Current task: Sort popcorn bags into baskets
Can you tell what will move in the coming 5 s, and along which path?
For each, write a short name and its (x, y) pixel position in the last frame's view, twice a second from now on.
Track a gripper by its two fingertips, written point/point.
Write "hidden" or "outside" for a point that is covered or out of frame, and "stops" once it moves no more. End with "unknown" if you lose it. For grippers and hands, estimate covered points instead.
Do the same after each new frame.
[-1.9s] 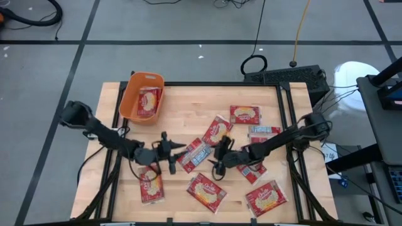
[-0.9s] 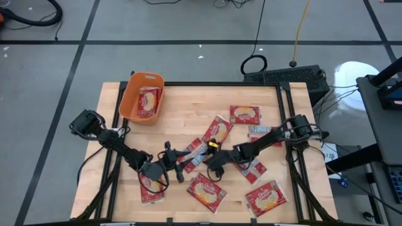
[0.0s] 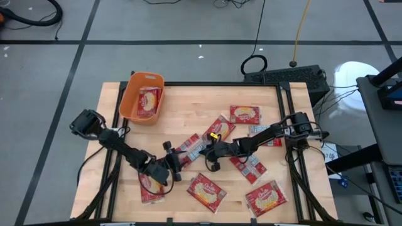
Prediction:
robot's left gripper: (187, 152)/(189, 161) (183, 150)/(186, 161) (183, 151)/(186, 160) (182, 152)/(185, 161) (179, 155)/(181, 164) (178, 151)/(180, 160) (179, 150)/(182, 159) (181, 154)/(182, 163) (176, 154)/(176, 163) stops
robot's right gripper: (199, 151)/(199, 151) (200, 157)/(199, 153) (200, 154)/(198, 148) (199, 150)/(199, 150) (198, 148)/(198, 148) (202, 146)/(202, 139) (202, 148)/(203, 141) (202, 145)/(202, 145) (202, 136)/(202, 136) (202, 139)/(202, 139) (198, 145)/(198, 145)

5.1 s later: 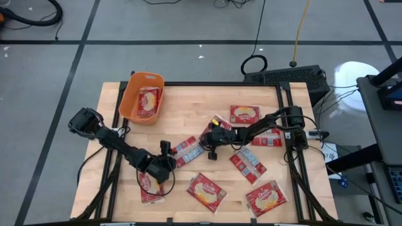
red popcorn bag: (187, 152) (187, 151) (191, 148) (194, 146) (199, 145) (203, 143) (205, 138) (208, 134) (208, 132) (207, 132) (203, 126)
robot's left gripper: (177, 151)/(176, 160) (178, 156)/(178, 157) (182, 155)/(182, 155) (184, 151)/(184, 151) (189, 149)/(189, 149) (191, 150)/(191, 150) (192, 146)/(194, 151) (185, 135)/(189, 147) (191, 134)/(193, 144) (197, 130)/(197, 143) (203, 129)/(204, 137)
robot's right gripper: (198, 146)/(198, 146) (199, 145)/(199, 145) (200, 142)/(201, 133) (211, 148)/(212, 137) (216, 145)/(218, 134) (202, 148)/(201, 138) (202, 147)/(202, 146) (208, 141)/(208, 140) (209, 133)/(209, 132) stops

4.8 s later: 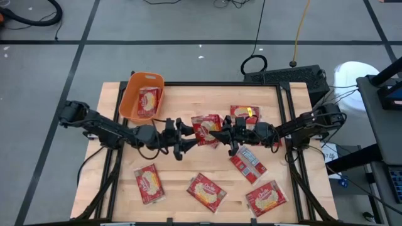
red popcorn bag: (207, 129) (195, 119) (182, 109) (171, 100) (161, 99) (151, 97) (147, 99) (147, 102) stops
robot's left gripper: (201, 130)/(202, 140) (204, 129)/(204, 131) (198, 124)/(198, 125) (163, 96)/(163, 96) (149, 92)/(149, 92) (145, 90)/(146, 90) (147, 95)/(148, 95) (148, 99)/(149, 99) (144, 96)/(148, 97) (142, 95)/(149, 98) (169, 99)/(173, 102)
robot's right gripper: (209, 131)/(209, 131) (209, 130)/(209, 129) (215, 127)/(215, 120) (225, 128)/(226, 119) (225, 130)/(226, 121) (225, 133)/(226, 124) stops

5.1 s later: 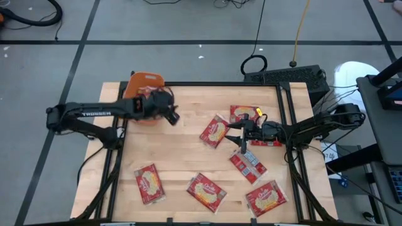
red popcorn bag: (215, 131) (215, 131) (215, 131) (215, 131) (215, 131) (215, 131) (215, 131) (215, 132) (214, 135) (213, 146) (213, 146)
robot's left gripper: (175, 103)/(178, 106) (191, 127)/(194, 131) (201, 142)/(203, 147) (202, 161)/(204, 166) (203, 167)/(205, 172) (203, 166)/(205, 171) (203, 166)/(205, 171) (203, 166)/(205, 171) (204, 162)/(206, 167) (204, 156)/(206, 160) (201, 157)/(203, 161)
robot's right gripper: (224, 136)/(225, 126) (224, 138)/(225, 128) (223, 147)/(224, 137) (221, 151)/(224, 140) (226, 152)/(228, 141) (215, 154)/(216, 144) (212, 149)/(214, 140) (214, 150)/(215, 143) (214, 153)/(214, 153) (212, 164)/(212, 163) (217, 163)/(216, 157)

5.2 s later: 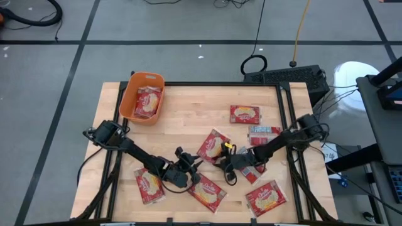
red popcorn bag: (214, 146) (214, 146) (214, 146) (214, 146) (216, 146) (214, 146) (213, 147) (215, 150) (216, 151) (216, 154) (215, 160)
robot's left gripper: (201, 157)/(203, 161) (198, 154)/(201, 158) (192, 151)/(198, 156) (193, 146)/(198, 157) (200, 150)/(200, 154) (199, 149)/(200, 149) (199, 148)/(199, 148) (201, 150)/(201, 150) (202, 152)/(202, 152) (201, 157)/(204, 163) (190, 155)/(196, 164)
robot's right gripper: (214, 163)/(213, 157) (212, 162)/(212, 162) (213, 164)/(213, 164) (214, 164)/(214, 164) (214, 165)/(214, 165) (219, 161)/(219, 160) (221, 152)/(222, 147) (219, 158)/(219, 149) (217, 154)/(217, 152) (217, 154)/(217, 153) (217, 161)/(217, 161)

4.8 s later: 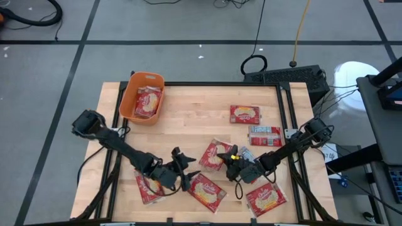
red popcorn bag: (215, 155) (215, 168) (213, 169) (210, 163) (210, 165) (210, 166) (210, 167) (206, 163) (204, 161) (203, 159) (201, 157)
robot's left gripper: (196, 160)/(200, 171) (192, 153)/(196, 158) (196, 157)/(199, 162) (201, 154)/(203, 157) (198, 158)/(200, 162) (198, 154)/(200, 159) (197, 153)/(201, 160) (199, 155)/(202, 161) (201, 157)/(203, 161) stops
robot's right gripper: (217, 156)/(217, 155) (218, 168)/(218, 168) (215, 169)/(215, 169) (212, 164)/(212, 164) (213, 167)/(213, 167) (213, 167)/(213, 167) (213, 167)/(213, 167) (209, 165)/(209, 165) (206, 162)/(206, 162) stops

